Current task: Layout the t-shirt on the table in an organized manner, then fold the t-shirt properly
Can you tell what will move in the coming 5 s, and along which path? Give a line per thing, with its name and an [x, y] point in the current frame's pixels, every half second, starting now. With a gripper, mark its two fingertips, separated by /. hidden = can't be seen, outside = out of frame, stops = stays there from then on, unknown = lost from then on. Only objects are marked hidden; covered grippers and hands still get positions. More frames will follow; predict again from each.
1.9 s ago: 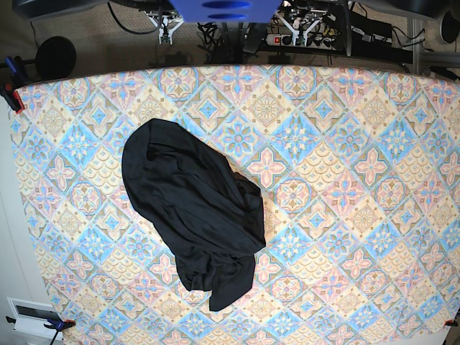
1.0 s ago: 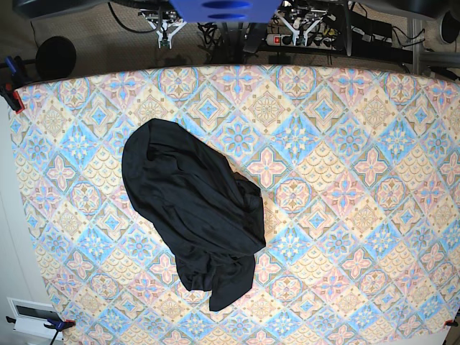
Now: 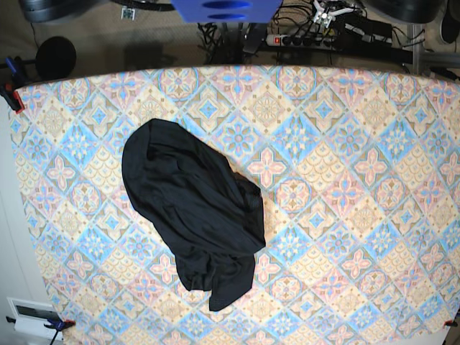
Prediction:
black t-shirt: [198, 208] [198, 208] [198, 208] [199, 209] [204, 212] [254, 206] [313, 196] [331, 190] stops
robot's left gripper: [319, 18]/[319, 18] [310, 72]/[310, 72] [249, 146]/[241, 141] [194, 190]/[180, 182] [208, 196]/[204, 196] [288, 199]/[285, 198] [405, 159]/[403, 160] [400, 141]/[397, 144] [404, 135]/[396, 141] [403, 130]/[395, 136] [403, 129]/[395, 136]
robot's right gripper: outside [111, 17]/[111, 17] [96, 58]/[96, 58] [105, 60]/[105, 60] [107, 72]/[107, 72] [126, 100]/[126, 100] [175, 138]/[170, 139] [241, 151]/[235, 153] [306, 150]/[297, 158] [295, 175]/[281, 182] [298, 166]/[284, 173]

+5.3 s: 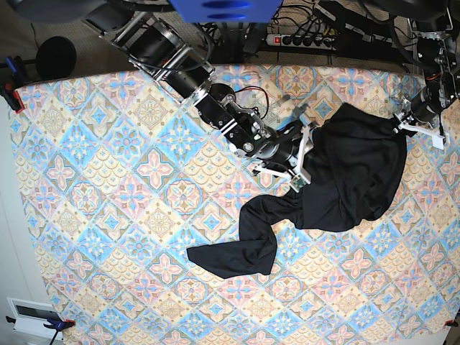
black t-shirt: [331, 190] [331, 190] [331, 192] [293, 187] [239, 187] [231, 189] [230, 189] [229, 189] [243, 188] [266, 187] [285, 185]
robot's left gripper: [403, 130]/[395, 136] [403, 129]/[395, 135] [396, 140]/[387, 145] [387, 155]/[377, 159] [380, 165]/[370, 169] [367, 158]/[356, 160] [347, 160]/[335, 161] [291, 170]/[279, 167] [282, 168]/[281, 168] [355, 167]/[354, 167] [355, 154]/[355, 154]
robot's right gripper: [309, 151]/[297, 160] [308, 151]/[299, 159] [315, 183]/[314, 184] [235, 202]/[234, 202] [152, 229]/[152, 229] [266, 206]/[266, 207] [232, 202]/[222, 206] [212, 193]/[203, 197] [215, 188]/[206, 192] [229, 179]/[218, 184] [261, 174]/[250, 179]

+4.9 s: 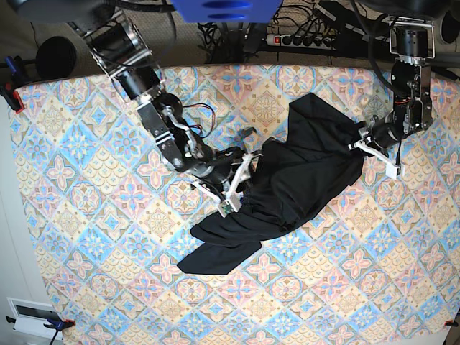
black t-shirt: [285, 185] [285, 185] [283, 186] [274, 188] [267, 196] [265, 201] [263, 206] [252, 196] [251, 196] [247, 198] [260, 200]
robot's left gripper: [355, 155]/[355, 155] [354, 154]/[353, 155] [355, 157]/[354, 157] [375, 167]/[375, 168] [409, 193]/[409, 193] [430, 232]/[429, 232] [452, 253]/[451, 254] [424, 198]/[416, 204] [390, 149]/[382, 154] [376, 205]/[376, 205] [430, 247]/[430, 248]
robot's right gripper: [254, 177]/[243, 181] [272, 174]/[259, 180] [260, 202]/[259, 202] [164, 179]/[163, 179] [118, 187]/[117, 187] [141, 175]/[141, 175] [109, 188]/[108, 188] [104, 189]/[103, 189] [94, 189]/[93, 189] [91, 186]/[91, 186] [143, 157]/[142, 157]

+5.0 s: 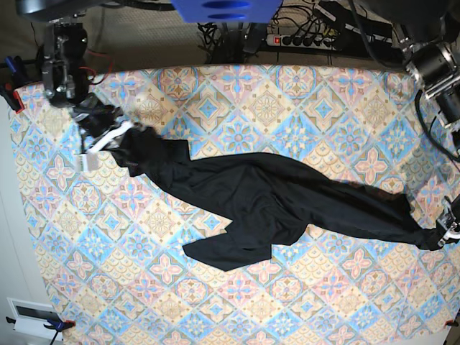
black t-shirt: [260, 200] [283, 193] [292, 200] [284, 189] [282, 185] [282, 185] [282, 185] [282, 185] [282, 185] [286, 184] [291, 181]
robot's left gripper: [430, 247]/[430, 248] [438, 196]/[438, 197] [437, 190]/[436, 190] [418, 178]/[417, 179] [407, 180]/[398, 186] [295, 193]/[279, 189] [270, 186]/[270, 186] [324, 186]/[324, 186] [284, 201]/[269, 197] [257, 178]/[256, 177] [326, 168]/[325, 168]
robot's right gripper: [143, 157]/[142, 157] [253, 146]/[252, 147] [209, 190]/[208, 190] [221, 113]/[217, 114] [199, 132]/[187, 135] [197, 139]/[185, 142] [197, 140]/[184, 143] [197, 160]/[184, 164] [197, 154]/[185, 158] [198, 156]/[185, 159] [201, 163]/[188, 166]

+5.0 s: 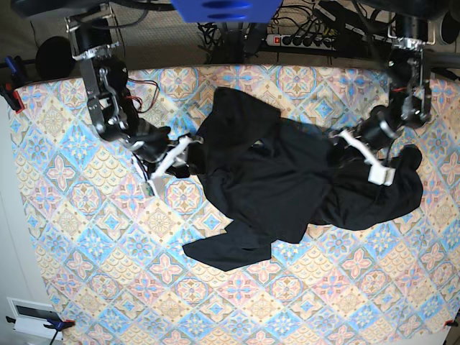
black t-shirt: [291, 181] [310, 165] [318, 162] [316, 163] [317, 163] [317, 163] [317, 162] [317, 162] [317, 162] [309, 165] [295, 169]
robot's left gripper: [326, 168]/[325, 168] [380, 138]/[379, 138] [382, 131]/[381, 131] [379, 122]/[379, 122] [379, 122]/[378, 122] [380, 127]/[379, 127] [380, 128]/[379, 128] [378, 128]/[377, 128] [374, 130]/[374, 131] stops
robot's right gripper: [201, 163]/[188, 166] [220, 173]/[208, 176] [259, 162]/[240, 170] [262, 183]/[242, 191] [270, 179]/[251, 187] [278, 172]/[272, 175] [265, 187]/[264, 187] [271, 176]/[257, 182] [271, 174]/[255, 180] [278, 161]/[274, 164] [255, 194]/[253, 194]

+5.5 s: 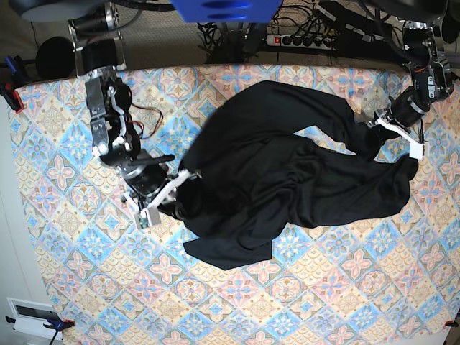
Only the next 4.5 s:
black t-shirt: [281, 173] [250, 173] [236, 172] [224, 172] [207, 170] [205, 170] [208, 173] [211, 175] [212, 171] [212, 171]
robot's left gripper: [370, 147]/[369, 147] [377, 199]/[370, 201] [325, 226]/[316, 224] [308, 229]/[308, 229] [387, 258]/[386, 258] [314, 234]/[300, 231] [279, 221]/[272, 218] [368, 257]/[367, 257] [423, 236]/[422, 236] [350, 192]/[339, 191]
robot's right gripper: [184, 215]/[183, 215] [109, 204]/[108, 204] [102, 195]/[101, 195] [102, 194]/[101, 194] [64, 173]/[63, 172] [67, 171]/[67, 170] [87, 168]/[86, 168] [84, 170]/[84, 170] [81, 181]/[80, 180] [74, 174]/[73, 174]

